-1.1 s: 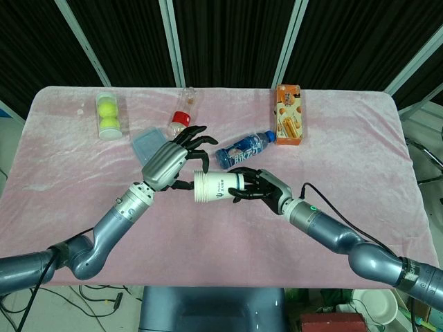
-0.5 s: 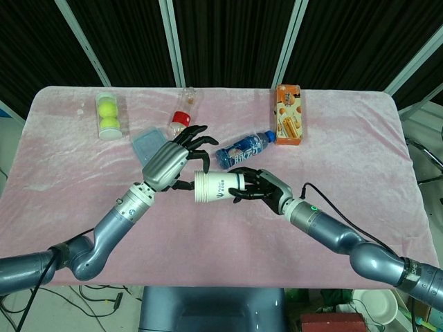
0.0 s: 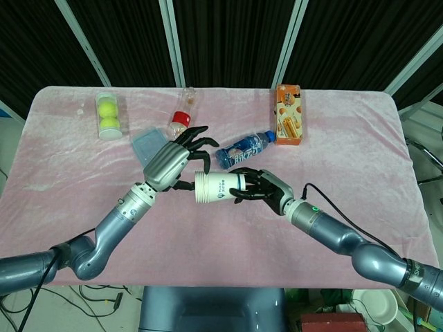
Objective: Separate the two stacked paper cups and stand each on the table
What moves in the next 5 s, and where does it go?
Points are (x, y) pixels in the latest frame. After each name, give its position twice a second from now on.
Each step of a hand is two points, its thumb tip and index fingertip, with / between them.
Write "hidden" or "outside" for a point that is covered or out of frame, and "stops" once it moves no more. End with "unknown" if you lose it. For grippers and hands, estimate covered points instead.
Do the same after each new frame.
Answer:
stack of white paper cups: (219, 187) (212, 188) (199, 185) (179, 183) (140, 187) (103, 198) (86, 207) (94, 205) (89, 205) (84, 211) (84, 209)
white paper cup: (227, 187) (227, 188) (235, 186) (252, 181) (271, 182) (280, 187) (282, 194) (282, 198) (282, 199) (284, 200) (291, 195)
left robot hand: (203, 185)/(207, 174) (196, 186)/(200, 174) (184, 183)/(188, 171) (164, 182)/(166, 171) (128, 186)/(134, 175) (94, 193)/(100, 185) (81, 203)/(85, 194) (89, 199)/(93, 192) (91, 197)/(95, 191) (91, 191)/(96, 190) (96, 189)/(105, 161)
right robot hand: (230, 190)/(228, 173) (231, 193)/(230, 175) (239, 190)/(238, 173) (257, 186)/(256, 169) (275, 188)/(273, 169) (283, 195)/(280, 175) (285, 204)/(280, 183) (285, 207)/(279, 187) (286, 209)/(280, 187) (288, 210)/(281, 189) (295, 204)/(289, 184)

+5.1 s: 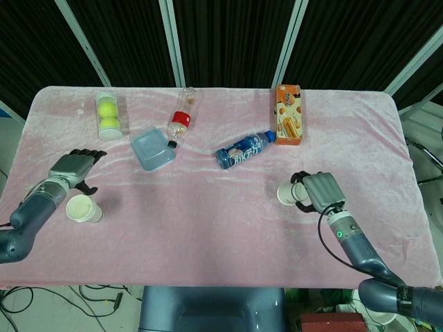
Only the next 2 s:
white paper cup: (293, 193) (297, 203) (300, 207) stops
left robot hand: (97, 189)/(107, 154) (103, 179)/(109, 137) (103, 177)/(110, 134) (95, 181)/(98, 135) (82, 186)/(81, 138)
right robot hand: (296, 203)/(291, 183) (302, 212)/(296, 193) (306, 218)/(297, 191) (331, 215)/(324, 174) (362, 205)/(365, 160)

